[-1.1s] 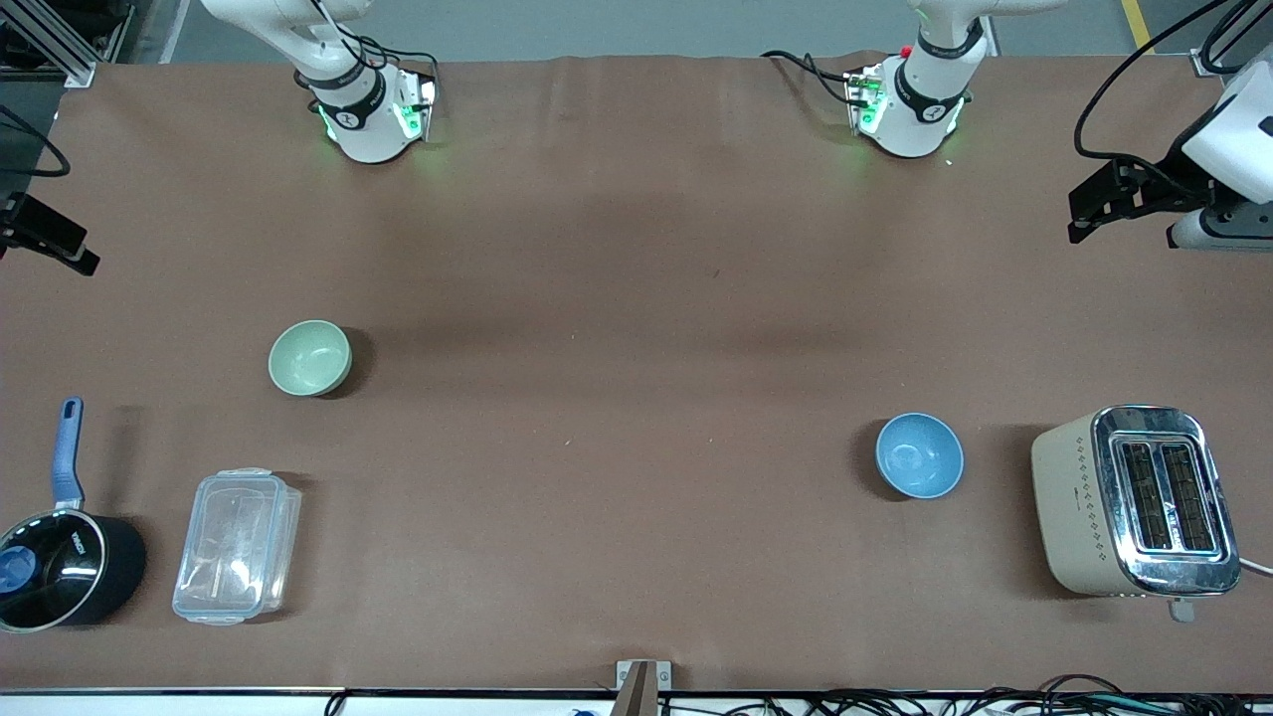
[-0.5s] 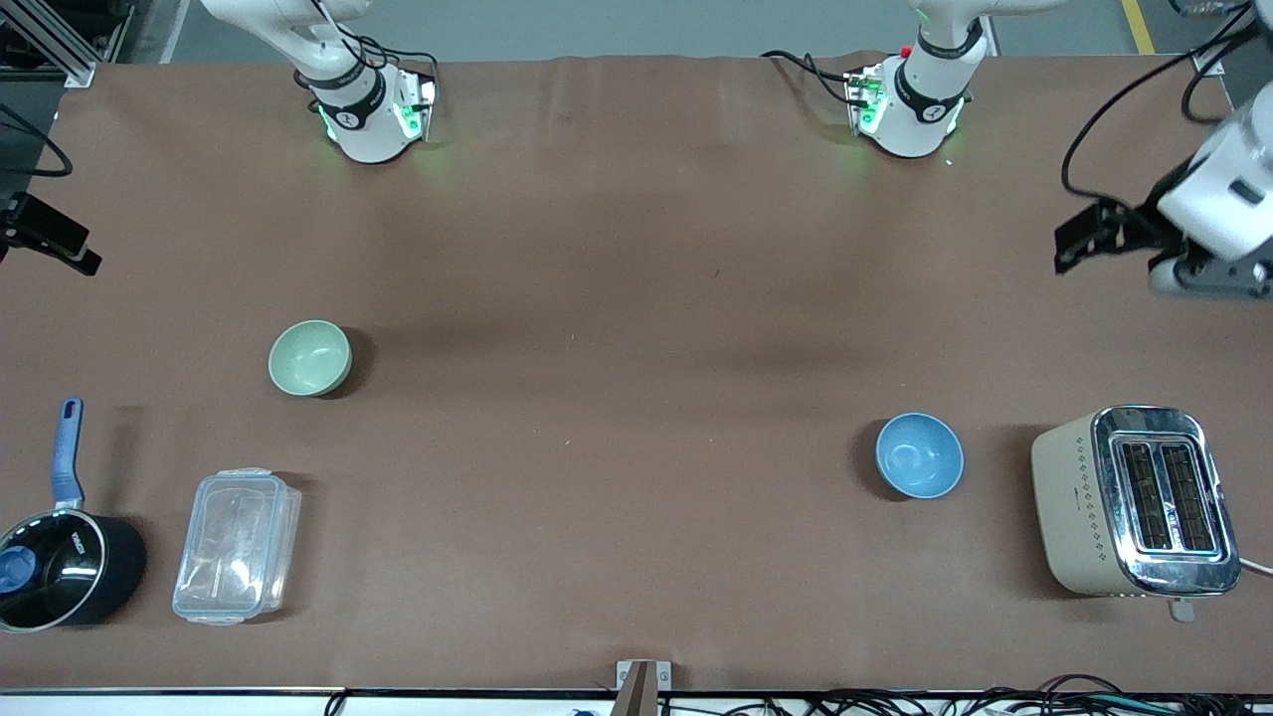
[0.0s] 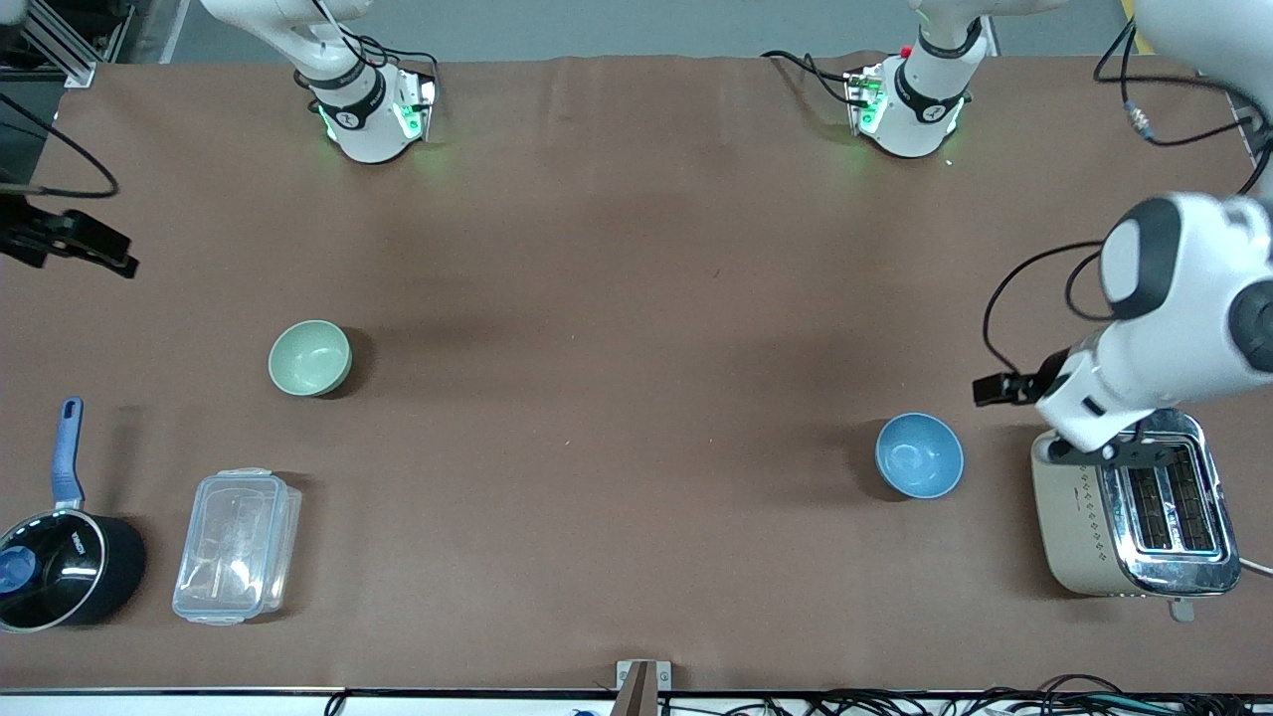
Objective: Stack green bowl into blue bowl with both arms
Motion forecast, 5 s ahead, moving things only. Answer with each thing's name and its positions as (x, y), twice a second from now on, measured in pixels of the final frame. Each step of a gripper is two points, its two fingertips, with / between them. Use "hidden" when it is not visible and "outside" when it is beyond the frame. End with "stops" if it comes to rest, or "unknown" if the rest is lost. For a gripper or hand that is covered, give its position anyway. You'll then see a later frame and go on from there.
green bowl: (310, 358) (310, 358) (310, 358) (310, 358) (307, 356) (295, 348) (366, 351) (505, 363) (595, 361) (618, 366) (621, 369)
blue bowl: (919, 455) (919, 455) (914, 457) (875, 458) (770, 442) (663, 398) (615, 379) stops
robot's left gripper: (982, 398)/(1049, 400) (937, 451)/(986, 450) (932, 459)/(961, 459) (927, 464)/(930, 464) (779, 434)/(781, 434) (660, 377)/(663, 377) (649, 389)/(666, 389) (766, 421)/(828, 408) (920, 388)/(992, 377) (1037, 307)/(1122, 305) (1098, 271)/(1189, 268)
robot's right gripper: (47, 260)/(130, 270) (181, 305)/(244, 310) (249, 330)/(303, 334) (257, 354)/(307, 355) (280, 352)/(296, 352) (258, 344)/(261, 344) (301, 342)/(304, 343) (467, 349)/(470, 350) (566, 342)/(568, 344) (582, 351)/(585, 352) (593, 349)/(595, 350)

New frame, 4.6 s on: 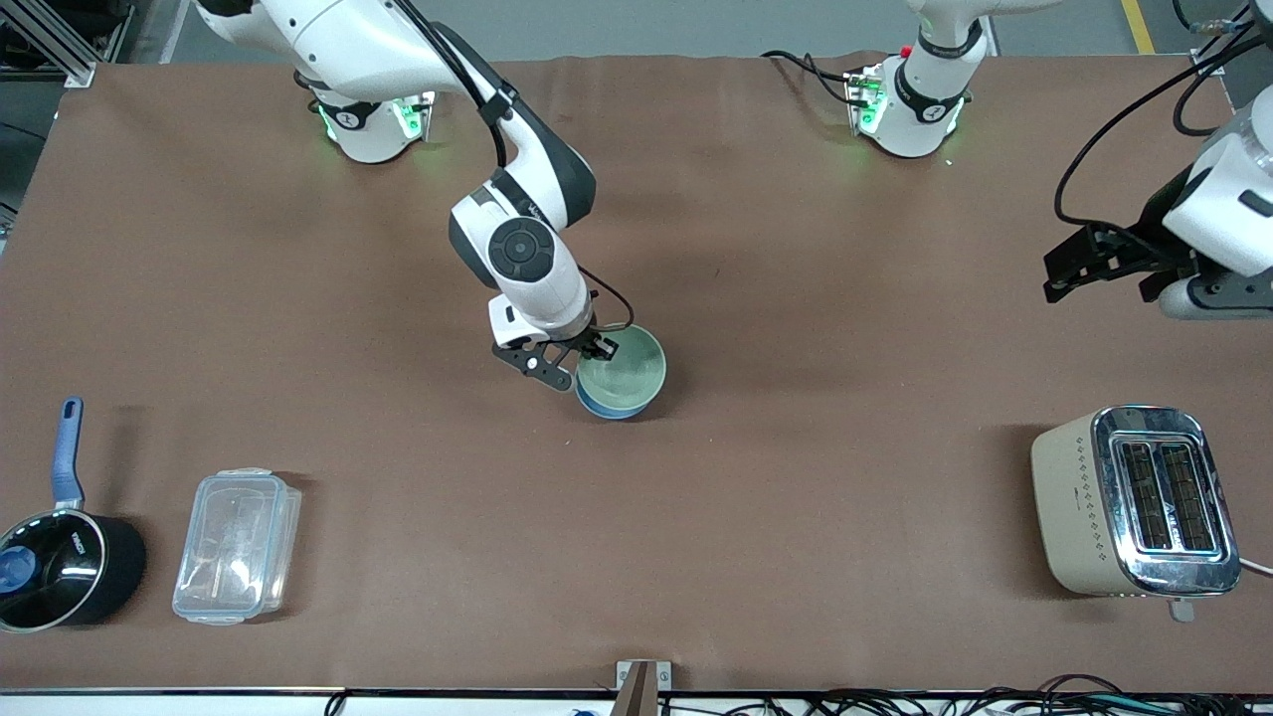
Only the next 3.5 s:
robot's left gripper: (1052, 295)/(1140, 294) (1097, 260)/(1189, 256) (1071, 244)/(1160, 242) (1064, 244)/(1151, 241) stops
robot's right gripper: (587, 351)/(589, 352) (591, 350)/(594, 351) (590, 357)/(592, 358) (588, 358)/(590, 360) (580, 358)/(592, 364) (477, 352)/(530, 377) (195, 314)/(271, 333) outside/(71, 255)

